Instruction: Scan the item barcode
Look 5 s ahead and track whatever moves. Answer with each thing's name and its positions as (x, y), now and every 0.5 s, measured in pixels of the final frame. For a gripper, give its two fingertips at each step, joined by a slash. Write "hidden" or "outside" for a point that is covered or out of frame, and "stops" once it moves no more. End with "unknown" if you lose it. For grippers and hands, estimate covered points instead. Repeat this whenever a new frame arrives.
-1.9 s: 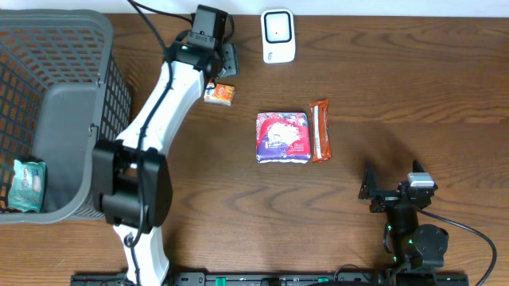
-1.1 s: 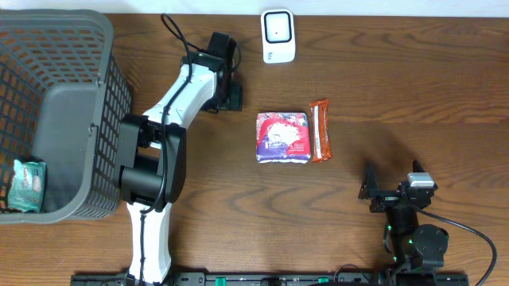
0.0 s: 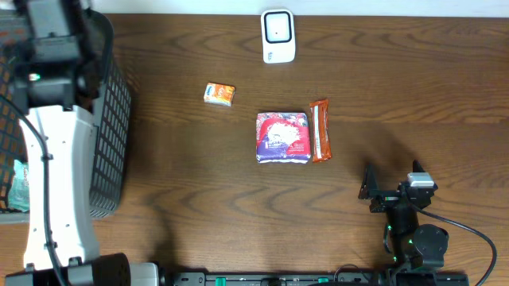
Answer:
teal wipes packet: (27, 186) hidden hidden hidden hidden hidden (54, 21) (246, 110) (276, 124) stops
robot's left gripper: (10, 66)/(53, 54) outside/(27, 144) (5, 199)/(34, 179) (15, 179)/(48, 165) (38, 183)/(44, 180) (61, 144)/(63, 143) (10, 12)/(12, 11) (235, 75)/(236, 75) (231, 85)/(238, 84) (223, 108)/(258, 112) (239, 122)/(269, 118)

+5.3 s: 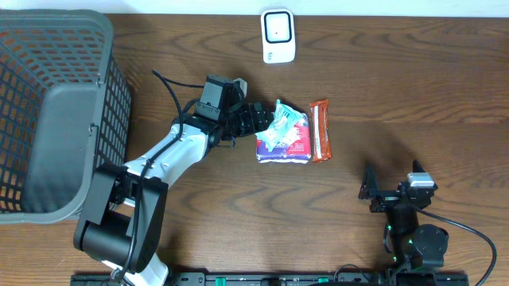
teal wipes packet: (278, 125) (279, 125) (273, 119) (270, 116) (270, 115) (271, 110) (268, 105) stops
robot's left gripper: (250, 123)/(272, 117) (254, 131)/(276, 123) (267, 116)/(268, 116) (215, 99)/(216, 98) (268, 128)/(269, 127) (276, 127)/(277, 127) (255, 112)/(256, 112) (224, 90)/(251, 87) (175, 151)/(218, 149) (174, 158)/(216, 156) (174, 158)/(216, 156)
robot's right gripper: (367, 162)/(410, 161) (367, 162)/(410, 161) (367, 162)/(410, 161) (367, 162)/(410, 161) (367, 162)/(410, 161) (367, 162)/(410, 161) (367, 162)/(410, 161) (367, 162)/(410, 161) (367, 162)/(410, 161) (365, 162)/(406, 160) (353, 172)/(377, 154)

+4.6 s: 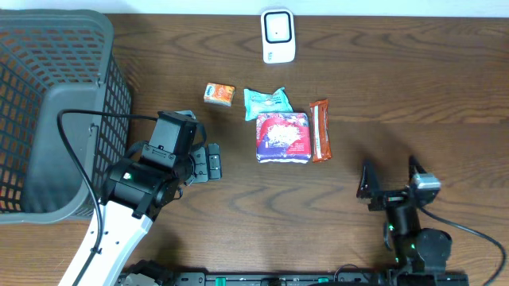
red-orange candy bar: (320, 130) (320, 130) (320, 130) (320, 130) (320, 131) (322, 132) (328, 135) (354, 132) (374, 141) (377, 149) (377, 149)
robot's right gripper: (365, 159)/(406, 156) (367, 180)/(390, 153) (368, 127)/(411, 119) (328, 97)/(355, 102) (318, 104)/(339, 113) (313, 117)/(331, 124) (319, 128)/(319, 128) (361, 120)/(361, 120) (373, 139)/(378, 139) (336, 110)/(373, 109) (388, 106)/(427, 114)

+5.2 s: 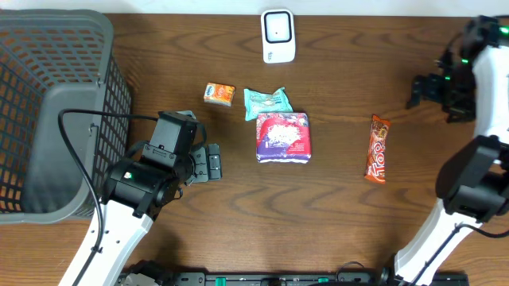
red-orange candy bar: (377, 149) (375, 149) (367, 149) (349, 148) (347, 147) (333, 92) (298, 31) (281, 24) (371, 33) (444, 81) (488, 109)
robot's right gripper: (409, 107)/(446, 120) (376, 126)/(402, 135) (364, 138)/(364, 138) (333, 139)/(355, 141) (347, 145)/(349, 145) (330, 92)/(330, 92) (298, 14)/(298, 14) (285, 16)/(285, 16) (400, 13)/(400, 13) (489, 68)/(506, 78) (445, 65)/(467, 80)

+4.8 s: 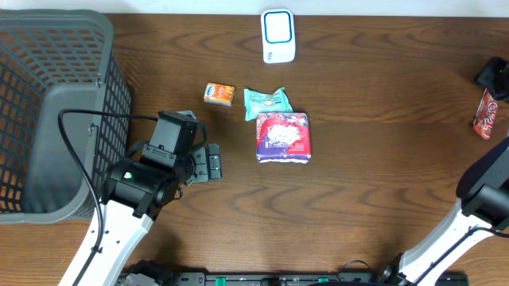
purple and pink soft pack: (283, 137) (283, 137) (283, 137) (297, 132) (345, 127) (348, 137) (318, 141) (305, 141) (305, 143) (330, 138) (368, 128)
robot's right gripper: (482, 75)/(506, 90) (363, 84)/(383, 97) (297, 132)/(318, 136) (306, 144)/(306, 144) (368, 114)/(368, 114) (357, 136)/(364, 133) (283, 145)/(313, 133) (302, 108)/(342, 101) (310, 131)/(332, 134) (319, 137)/(319, 137) (382, 114)/(382, 114)

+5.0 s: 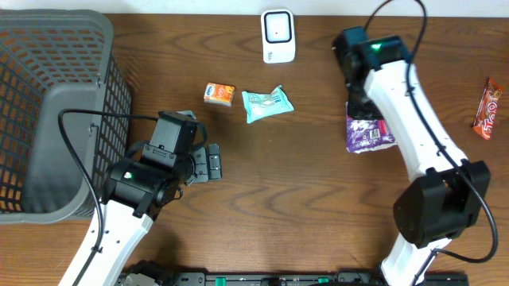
purple and pink soft pack: (370, 127) (347, 133) (314, 142) (301, 144) (300, 143) (295, 104) (310, 35) (368, 48) (427, 62) (455, 83) (468, 104)
robot's right gripper: (383, 115)/(383, 115) (346, 129)/(355, 127) (279, 113)/(318, 107) (309, 114)/(342, 111) (301, 145)/(312, 146) (300, 104)/(301, 104) (300, 12)/(301, 13) (296, 28)/(296, 29) (440, 44)/(440, 45) (468, 89)/(470, 92) (497, 88)/outside

